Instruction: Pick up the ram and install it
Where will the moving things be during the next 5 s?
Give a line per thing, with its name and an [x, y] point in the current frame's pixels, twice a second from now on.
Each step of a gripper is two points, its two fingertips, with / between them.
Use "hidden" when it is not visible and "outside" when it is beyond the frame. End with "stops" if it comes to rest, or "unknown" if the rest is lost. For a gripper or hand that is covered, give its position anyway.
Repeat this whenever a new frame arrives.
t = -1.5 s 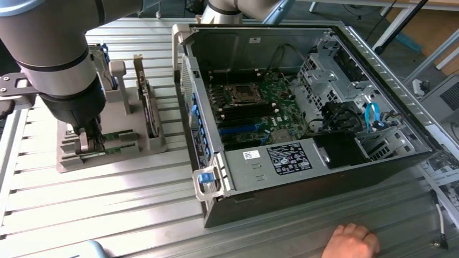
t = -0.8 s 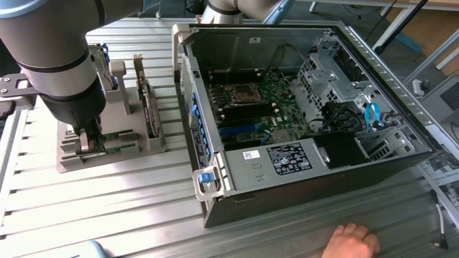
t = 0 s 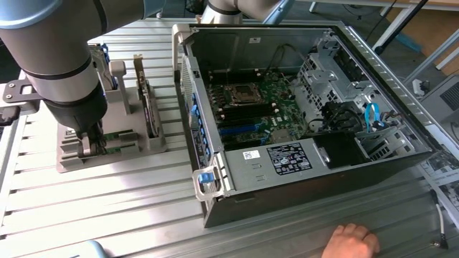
black robot gripper: [98, 155]/[98, 147] [98, 155]/[98, 147] [98, 155]/[98, 147] [99, 155]/[98, 147] [102, 154]/[101, 146] [106, 153]/[105, 145] [108, 153]/[107, 145] stops

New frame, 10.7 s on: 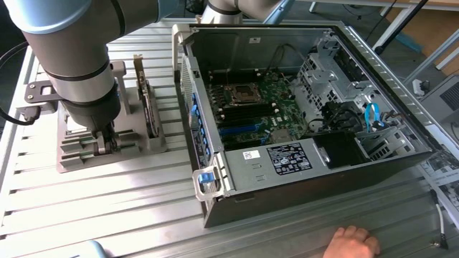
green RAM stick: [100, 151] [99, 151] [99, 151] [99, 150] [98, 149] [98, 147] [97, 146] [97, 144] [95, 143] [94, 141] [92, 139]
black robot gripper: [111, 150]/[110, 148] [111, 150]/[110, 147] [111, 149]/[110, 146] [110, 148]/[109, 145] [110, 147]/[109, 144] [109, 145]/[108, 142] [109, 144]/[108, 141] [108, 142]/[107, 139] [107, 140]/[106, 138] [106, 139]/[105, 136] [105, 137]/[104, 134]

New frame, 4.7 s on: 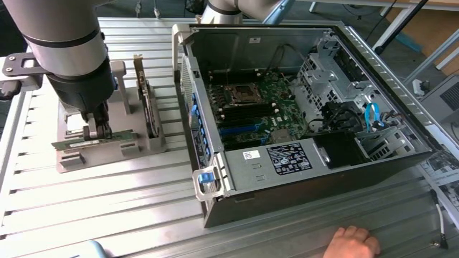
green RAM stick: [93, 140] [92, 139] [91, 137] [89, 135] [88, 133] [87, 130] [85, 128] [84, 126] [83, 123] [82, 121] [81, 118]
black robot gripper: [105, 138]/[105, 135] [105, 137]/[104, 134] [104, 135]/[103, 132] [103, 133]/[102, 130] [102, 131]/[101, 128] [101, 128]/[100, 125] [99, 126]/[99, 123] [98, 123]/[98, 121] [97, 121]/[97, 118] [96, 119]/[96, 116] [96, 116]/[95, 113]

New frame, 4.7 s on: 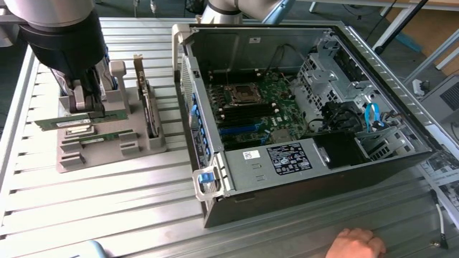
green RAM stick: [82, 120] [81, 117] [80, 115] [79, 113] [78, 111] [77, 108] [76, 106] [75, 103] [74, 100] [72, 97] [70, 94]
black robot gripper: [96, 118]/[95, 115] [96, 115]/[95, 112] [95, 113]/[94, 110] [95, 110]/[94, 107] [94, 108]/[93, 105] [93, 105]/[93, 102] [93, 103]/[92, 100] [92, 100]/[91, 97] [91, 97]/[90, 94] [89, 93]/[88, 90] [88, 90]/[87, 88]

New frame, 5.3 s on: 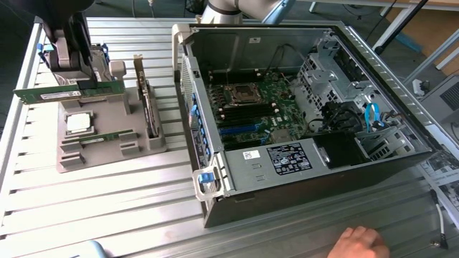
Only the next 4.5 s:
green RAM stick: [70, 92] [70, 92] [71, 92] [73, 91] [76, 91] [80, 91] [85, 91] [91, 90] [98, 90] [104, 90]
black robot gripper: [87, 89]/[87, 86] [87, 88]/[87, 86] [89, 88]/[88, 85] [91, 88]/[90, 85] [94, 88]/[93, 85] [98, 87]/[97, 85] [103, 87]/[102, 84] [109, 87]/[109, 84] [115, 87]/[115, 84] [121, 86]/[121, 83]

